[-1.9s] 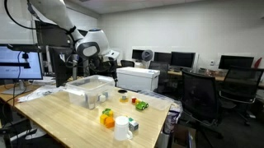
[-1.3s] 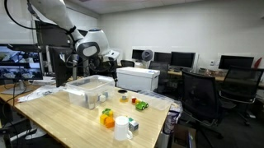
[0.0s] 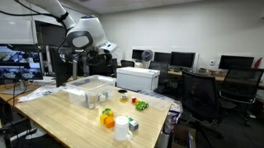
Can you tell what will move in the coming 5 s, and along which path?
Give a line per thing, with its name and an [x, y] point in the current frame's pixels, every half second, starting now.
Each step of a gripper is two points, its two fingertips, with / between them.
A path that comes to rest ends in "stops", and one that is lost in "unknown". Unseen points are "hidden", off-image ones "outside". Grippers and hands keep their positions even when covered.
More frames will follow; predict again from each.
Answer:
yellow and green block: [109, 113] [109, 113] [109, 113] [109, 113] [109, 113] [110, 113] [112, 114] [114, 114] stops
gripper: [114, 77]/[112, 70] [103, 93]/[105, 84] [100, 95]/[102, 87] [101, 102]/[103, 95] [101, 110]/[103, 103] [105, 116]/[106, 108] [103, 123]/[104, 114] [98, 124]/[101, 114] [97, 125]/[102, 115] [98, 125]/[104, 115] [100, 126]/[104, 117]

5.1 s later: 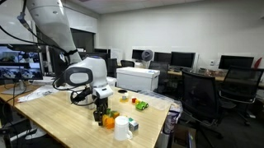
yellow sloped block: [106, 120] [107, 118] [108, 103] [107, 91] [101, 83] [89, 84] [88, 84] [93, 84] hidden hidden hidden
gripper: [101, 125]/[105, 117] [102, 123]/[105, 117] [105, 107]/[107, 102] [104, 94]/[106, 90] [99, 84]/[100, 80] [85, 88]/[84, 84] [86, 87]/[85, 83] [92, 90]/[90, 86] [95, 94]/[93, 91] [97, 92]/[92, 88] [97, 80]/[94, 75]

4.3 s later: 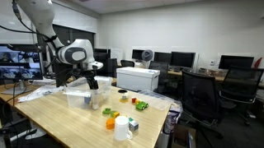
gripper: [96, 94]/[92, 90] [97, 86]/[93, 82] [100, 76]/[99, 70] [106, 83]/[107, 77] [104, 96]/[107, 89] [106, 104]/[111, 97] [107, 108]/[111, 101] [107, 111]/[111, 104] [109, 111]/[112, 105] [109, 113]/[112, 107] [114, 112]/[116, 106]

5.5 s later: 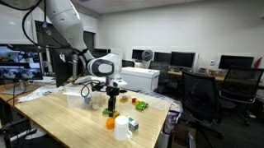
yellow and green block: [115, 115] [115, 115] [115, 115] [116, 115] [118, 113] [121, 104] [120, 87] [108, 82] [95, 83] [90, 83] [90, 88]
orange block: [111, 123] [111, 123] [110, 123] [103, 125] [96, 129] [94, 131] stops
gripper: [111, 116]/[113, 110] [113, 116]/[115, 110] [113, 118]/[115, 111] [113, 119]/[114, 115] [115, 118]/[116, 115] [119, 108]/[120, 105] [118, 89]/[119, 87] [110, 82]/[111, 80] [92, 86]/[92, 84] [88, 86]/[87, 84] [91, 89]/[89, 87]

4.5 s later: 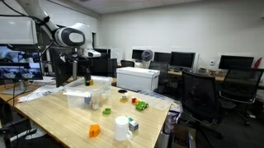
yellow and green block: [90, 83] [90, 88] [91, 92] [92, 97] stops
gripper: [88, 86]/[87, 84] [90, 88]/[89, 87] [93, 90]/[90, 88] [95, 85]/[91, 83] [102, 81]/[99, 78] [111, 81]/[111, 76] [117, 89]/[117, 84] [118, 98]/[119, 92] [120, 105]/[122, 99] [120, 112]/[123, 105] [109, 125]/[115, 116]

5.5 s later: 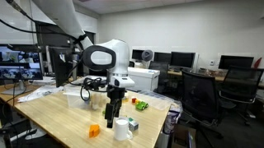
white mug: [123, 128] [123, 128] [123, 128] [123, 128] [124, 128] [126, 128] [127, 128] [127, 128] [127, 128] [127, 128] [131, 103]
gripper: [110, 127]/[116, 118] [115, 122]/[120, 113] [115, 122]/[120, 113] [118, 125]/[122, 116] [121, 128]/[125, 119] [128, 120]/[131, 112] [131, 115]/[133, 107] [128, 121]/[131, 112] [125, 130]/[128, 121] [125, 131]/[128, 123] [131, 103]/[133, 97]

